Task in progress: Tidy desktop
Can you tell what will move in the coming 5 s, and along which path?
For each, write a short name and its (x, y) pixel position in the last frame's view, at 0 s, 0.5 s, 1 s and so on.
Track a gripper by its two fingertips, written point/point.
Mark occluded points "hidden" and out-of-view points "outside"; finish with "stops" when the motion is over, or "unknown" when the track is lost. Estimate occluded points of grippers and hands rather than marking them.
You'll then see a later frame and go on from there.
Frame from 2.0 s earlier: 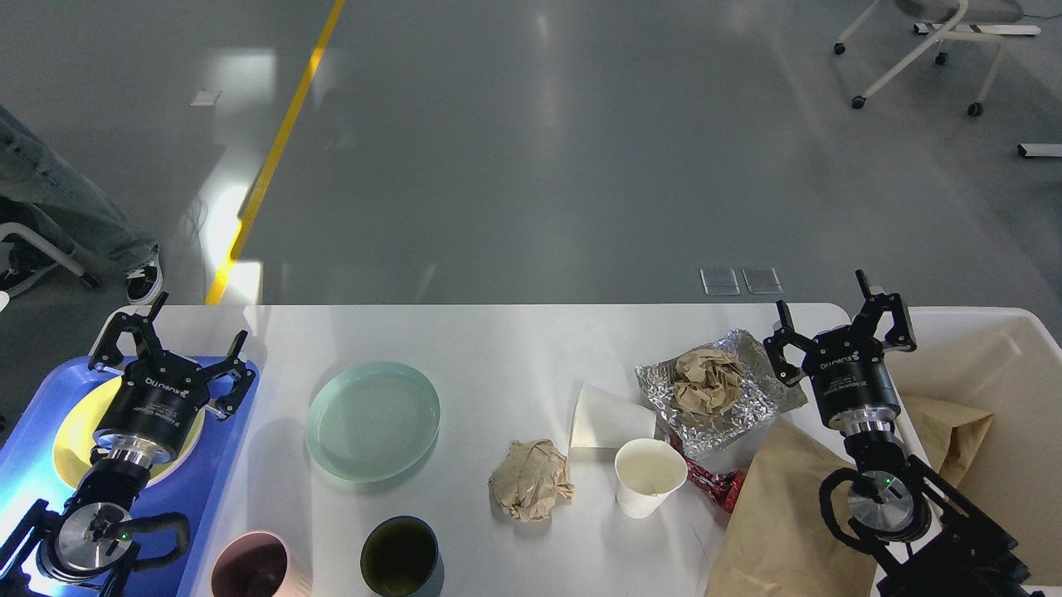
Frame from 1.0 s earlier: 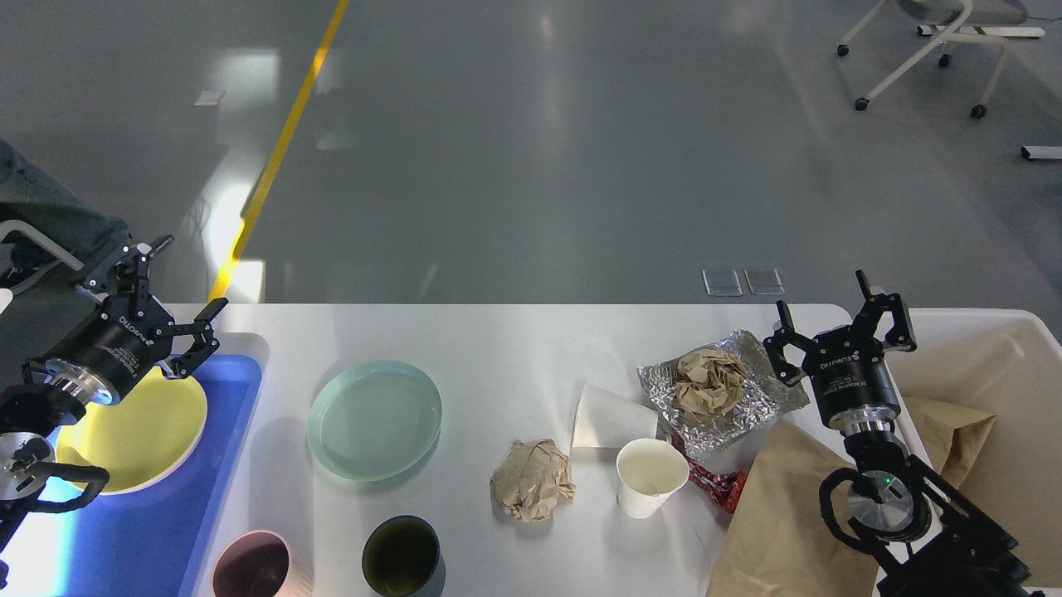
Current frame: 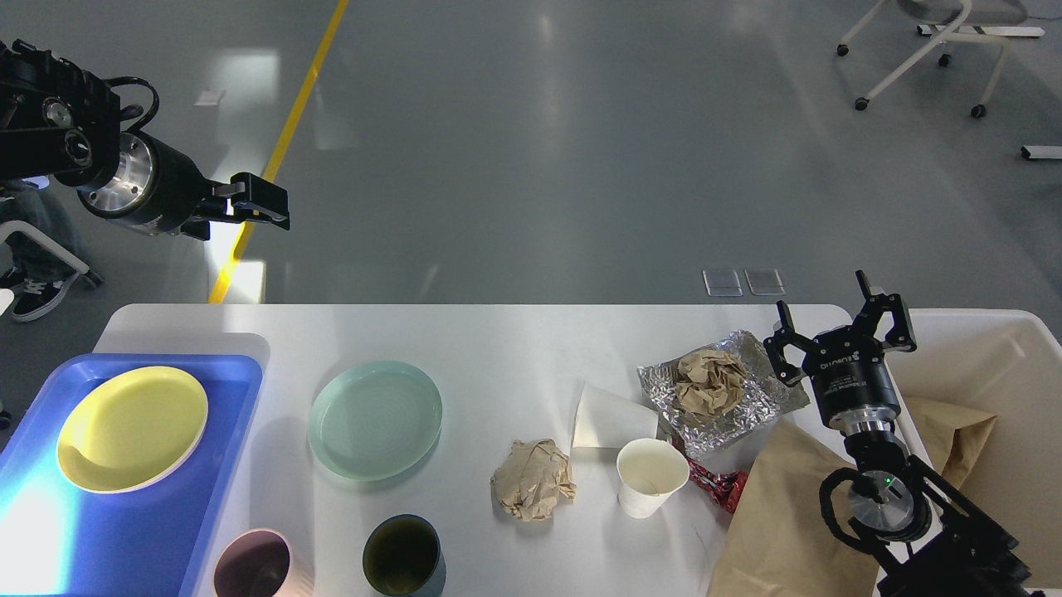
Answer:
dark teal mug: (402, 559) (402, 559) (402, 559) (402, 559) (402, 559) (402, 559) (401, 559) (396, 555) (389, 536) (345, 463) (282, 438)
robot's left gripper: (283, 224)/(208, 229) (307, 260)/(219, 244) (332, 335)/(228, 357) (338, 344)/(238, 363) (394, 497)/(322, 478) (404, 527)/(344, 503) (395, 544)/(363, 530) (368, 541)/(368, 540) (358, 515)/(358, 515) (310, 445)/(310, 445) (237, 423)/(237, 423)

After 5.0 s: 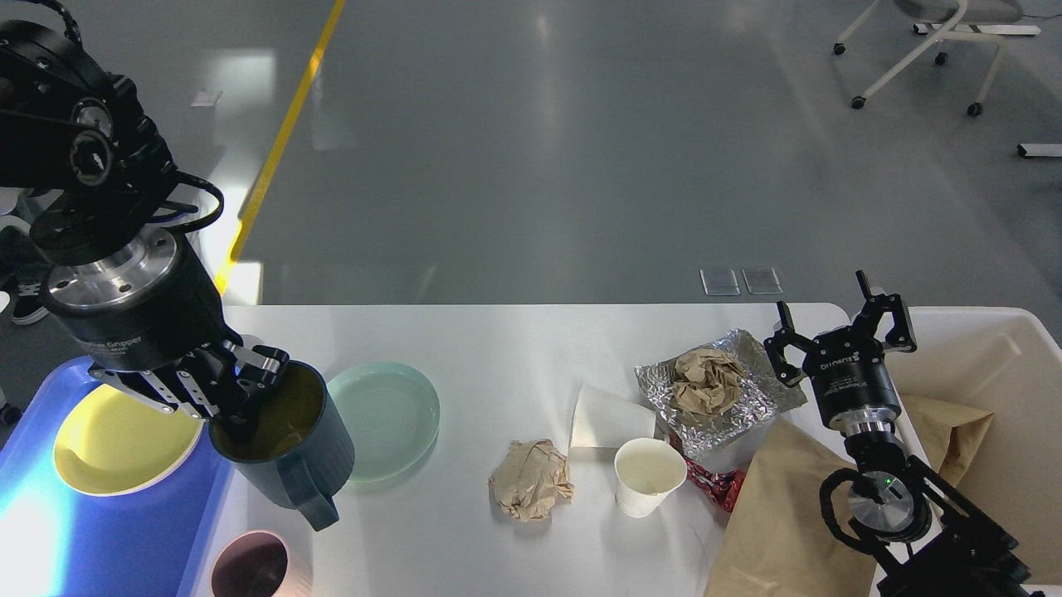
dark teal mug: (284, 439) (194, 463) (85, 504) (17, 547) (4, 567) (12, 564) stops
robot's left gripper: (241, 423)/(241, 423) (171, 416)/(171, 416) (20, 504)/(20, 504) outside outside outside outside outside (44, 403)/outside (213, 300)/(116, 322) (275, 301)/(161, 318)

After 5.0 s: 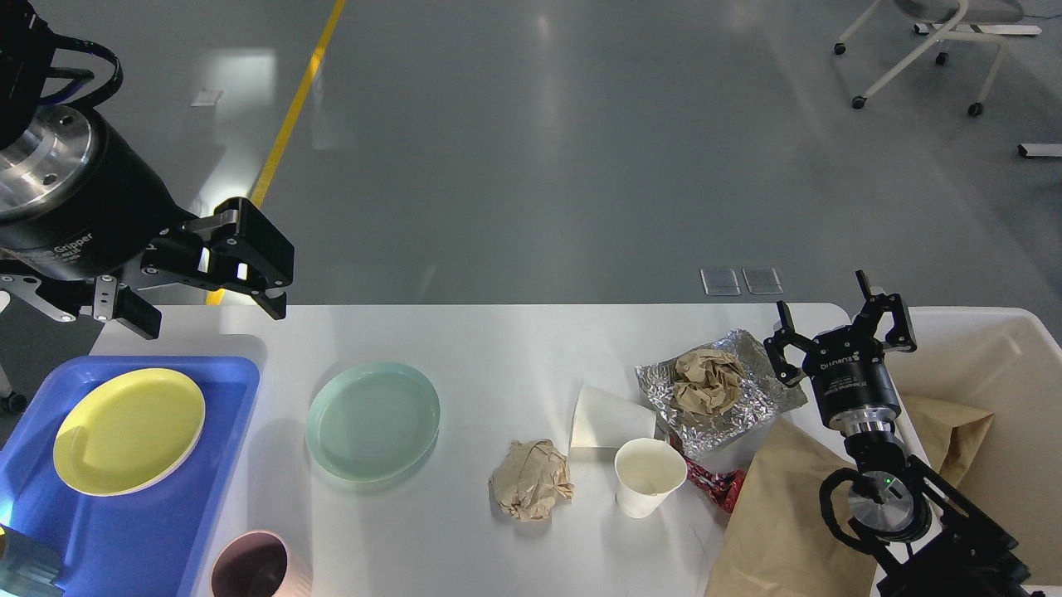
pink mug: (261, 572) (261, 572) (261, 572) (261, 572) (261, 572) (261, 572) (259, 543) (257, 499) (265, 436) (261, 428) (150, 445)
robot's left gripper: (276, 302)/(162, 319) (284, 370)/(173, 388) (263, 477)/(181, 463) (261, 552)/(201, 521) (265, 568)/(217, 542) (241, 563)/(236, 561) (223, 571)/(223, 571) (224, 487)/(224, 487) (226, 422)/(226, 422) (223, 425)/(222, 424) (92, 460)/(91, 460)

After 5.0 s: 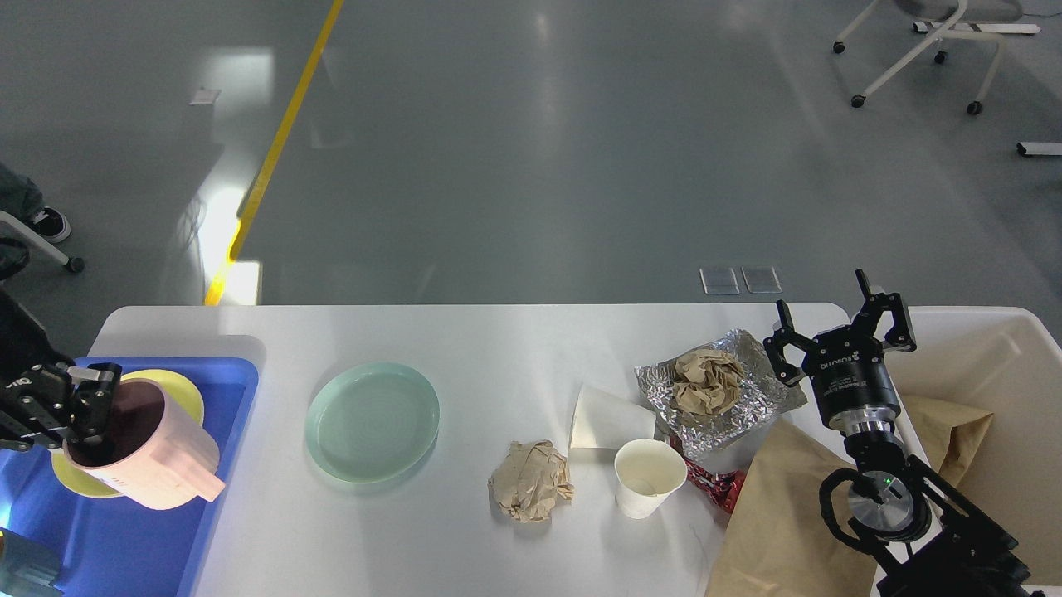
pink mug: (144, 446) (92, 520) (104, 539) (98, 557) (112, 552) stops
robot's left gripper: (86, 463)/(84, 464) (47, 532)/(45, 533) (65, 555)/(62, 555) (67, 572)/(50, 578) (108, 531)/(28, 562) (97, 532)/(13, 566) (115, 394)/(19, 419) (249, 314)/(141, 322) (286, 309)/(177, 323) (305, 337)/(216, 361) (320, 355)/(257, 396)

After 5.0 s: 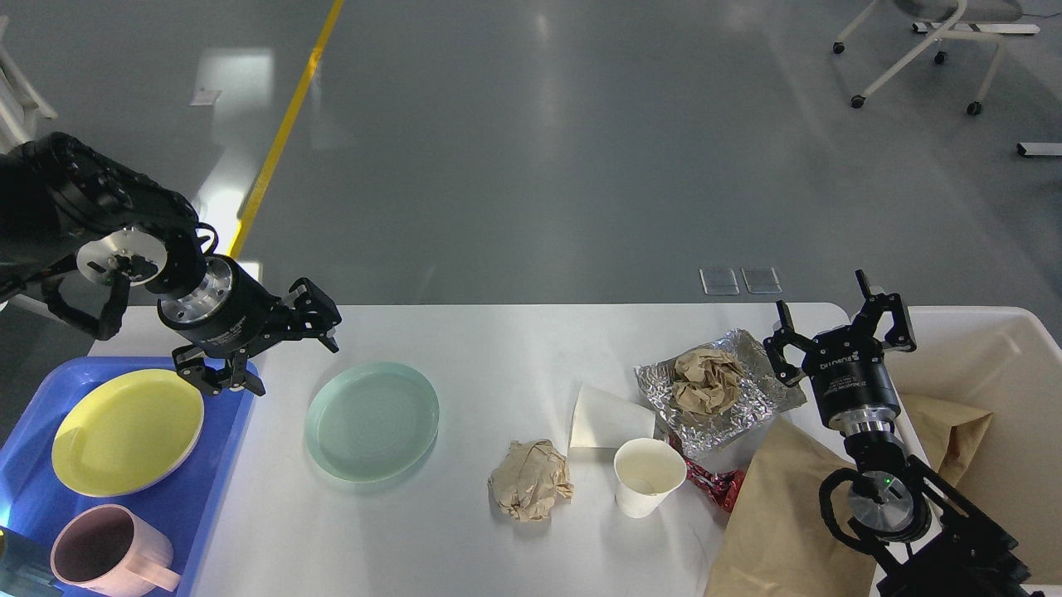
pale green plate: (373, 423) (373, 423) (373, 423) (373, 423) (373, 423) (373, 423) (373, 423) (371, 431) (357, 409) (353, 347) (317, 303)
robot's left gripper: (321, 354)/(257, 394) (320, 423)/(263, 470) (325, 436)/(272, 482) (333, 438)/(286, 473) (329, 456)/(305, 475) (335, 459)/(318, 473) (330, 470)/(323, 477) (314, 482)/(314, 482) (293, 453)/(293, 453) (276, 391)/(276, 391) (256, 314)/(256, 314)

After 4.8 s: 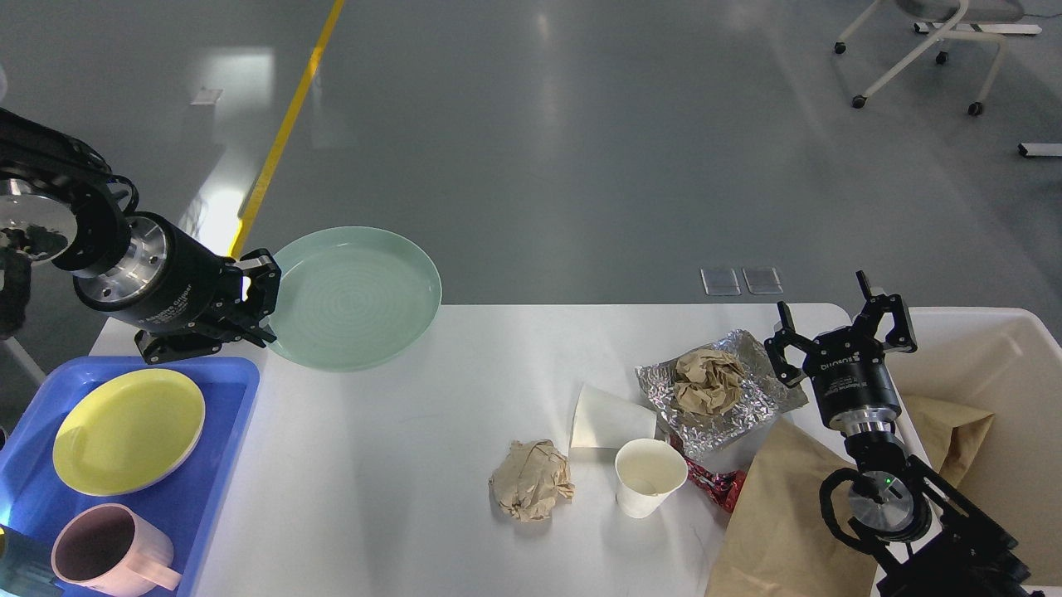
pale green plate: (350, 298) (254, 312) (159, 325) (103, 366) (90, 402) (113, 422) (125, 430) stops
robot's left gripper: (259, 333)/(259, 333) (232, 325)/(232, 325) (55, 366)/(55, 366) (3, 443)/(3, 443) (8, 455)/(8, 455) (37, 470)/(37, 470) (60, 446)/(24, 480) (57, 423)/(1, 477) (105, 333)/(67, 394) (138, 226)/(160, 292) (178, 211)/(236, 257)

